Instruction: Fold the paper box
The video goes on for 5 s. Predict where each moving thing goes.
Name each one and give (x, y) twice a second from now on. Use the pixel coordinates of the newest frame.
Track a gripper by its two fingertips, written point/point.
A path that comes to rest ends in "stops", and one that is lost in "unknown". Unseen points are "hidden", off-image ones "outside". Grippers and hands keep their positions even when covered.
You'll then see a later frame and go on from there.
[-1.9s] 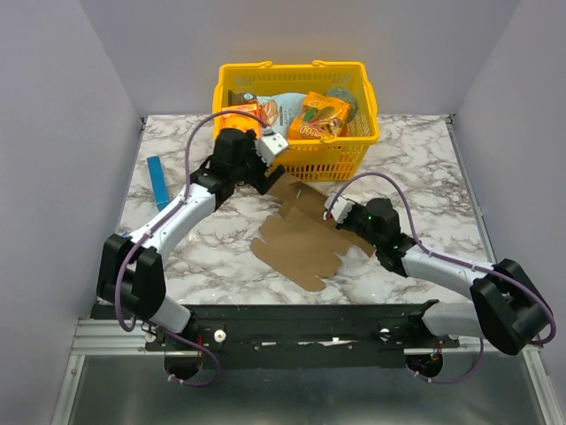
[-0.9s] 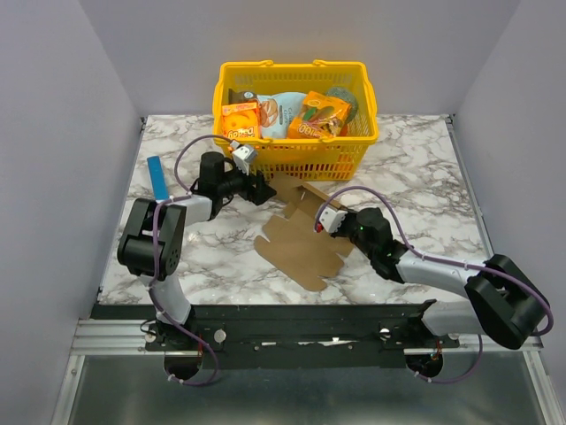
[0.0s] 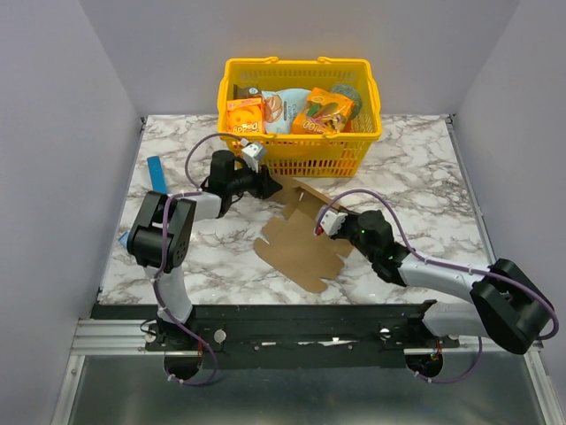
brown cardboard box: (307, 233) (311, 237) (314, 239) (317, 240) (318, 238) (318, 236) (317, 237) (317, 239) stops
robot's left gripper: (275, 181)/(282, 186) (283, 206)/(283, 206) (289, 214)/(290, 214) (286, 214)/(298, 223) (265, 196)/(280, 207) (243, 189)/(261, 192) (243, 183)/(261, 184) (258, 189)/(272, 193) (272, 196)/(283, 203) (282, 206)/(292, 215) (284, 206)/(295, 216)

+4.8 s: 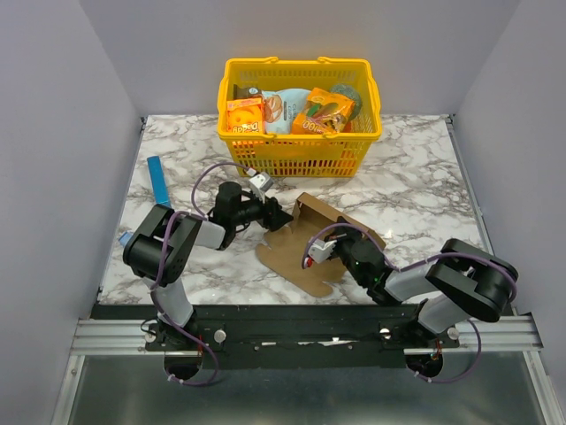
robot's left gripper: (282, 207)/(293, 216) (287, 205)/(298, 217) (291, 205)/(300, 216) (290, 208)/(298, 218) (291, 205)/(299, 214) (296, 203)/(302, 209) (298, 202)/(301, 205) (295, 201)/(304, 206) (300, 204)/(301, 204) (298, 204)/(299, 204) (293, 203)/(306, 209)

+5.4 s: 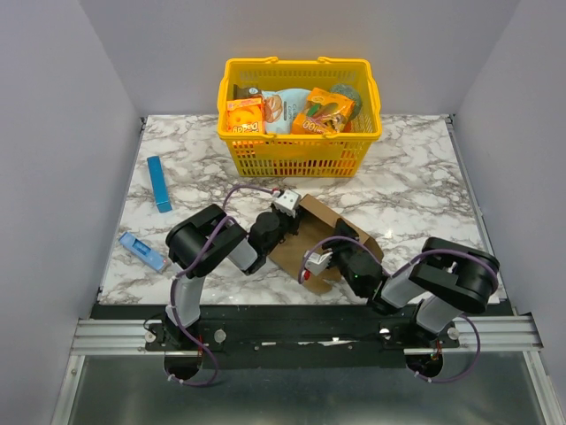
brown cardboard box: (320, 243) (310, 238) (302, 234) (302, 234) (302, 234) stops
robot's left gripper: (300, 206)/(303, 207) (282, 207)/(284, 208) (269, 211)/(273, 212) (260, 212)/(286, 218) (262, 212)/(285, 218) (271, 214)/(282, 217) (274, 214)/(278, 215) stops
robot's right gripper: (333, 228)/(336, 218) (329, 205)/(353, 191) (326, 214)/(347, 211) (332, 203)/(351, 207) (329, 195)/(348, 199) (325, 196)/(344, 200) (326, 202)/(344, 206) (327, 205)/(344, 209) (324, 208)/(338, 212) (325, 207)/(332, 211) (327, 210)/(341, 217)

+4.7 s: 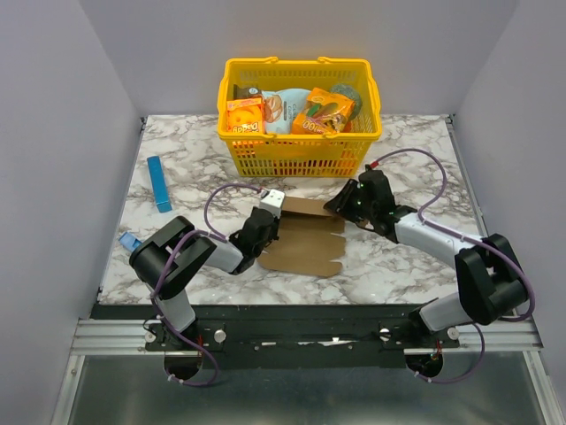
robot's left gripper: (275, 216)/(277, 217) (274, 216)/(275, 216) (274, 215)/(274, 216) (273, 215)/(273, 215) (272, 216)/(272, 216) (272, 215)/(273, 215) (271, 215)/(271, 215) (269, 216)/(269, 216) (269, 213)/(269, 213) stops
robot's right gripper: (325, 206)/(332, 210) (336, 221)/(347, 226) (341, 234)/(351, 238) (338, 230)/(347, 234) (334, 225)/(340, 227) (330, 221)/(330, 221) (325, 218)/(325, 218) (320, 217)/(323, 217) (320, 223)/(333, 224) (330, 226)/(348, 224) (355, 198)/(369, 202)

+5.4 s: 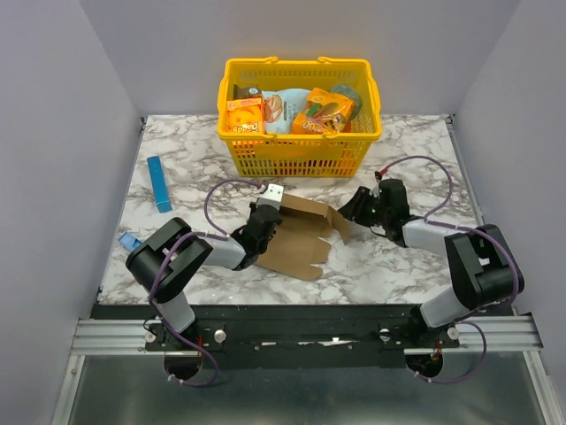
brown cardboard box: (297, 235) (293, 237) (297, 233) (298, 233) (297, 233) (296, 234) (294, 235) (292, 235) (292, 233) (293, 229) (293, 224)
robot's right gripper: (337, 212)/(346, 215) (332, 230)/(340, 234) (329, 240)/(337, 243) (342, 223)/(357, 225) (352, 211)/(365, 215) (337, 217)/(347, 216) (327, 224)/(337, 222) (327, 240)/(336, 238) (321, 238)/(332, 234) (320, 226)/(333, 221) (316, 215)/(329, 210)

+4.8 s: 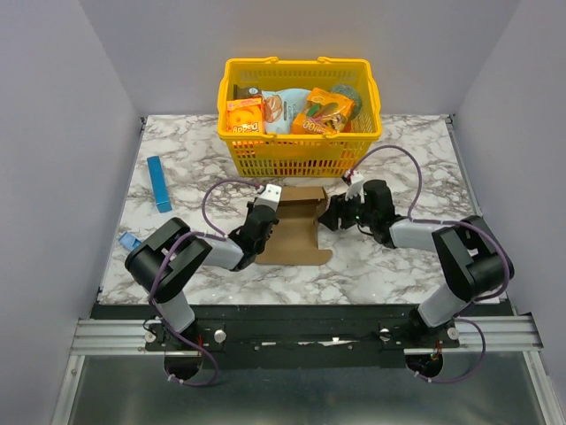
brown cardboard box: (293, 226) (293, 222) (294, 220) (296, 218) (300, 215) (303, 213) (304, 213) (305, 213) (305, 214) stops
robot's left gripper: (263, 209)/(263, 209) (261, 209)/(261, 209) (260, 209)/(260, 209) (261, 208)/(262, 208) (264, 211)/(264, 211) (269, 210)/(269, 210) (272, 215)/(272, 215) (275, 214)/(275, 214) (275, 216)/(275, 216) stops
robot's right gripper: (318, 219)/(331, 213) (314, 210)/(327, 204) (311, 204)/(323, 198) (308, 199)/(321, 193) (310, 197)/(321, 192) (312, 194)/(324, 190) (313, 198)/(325, 193) (318, 195)/(328, 190) (316, 193)/(327, 188) (321, 194)/(327, 191) (323, 198)/(330, 196)

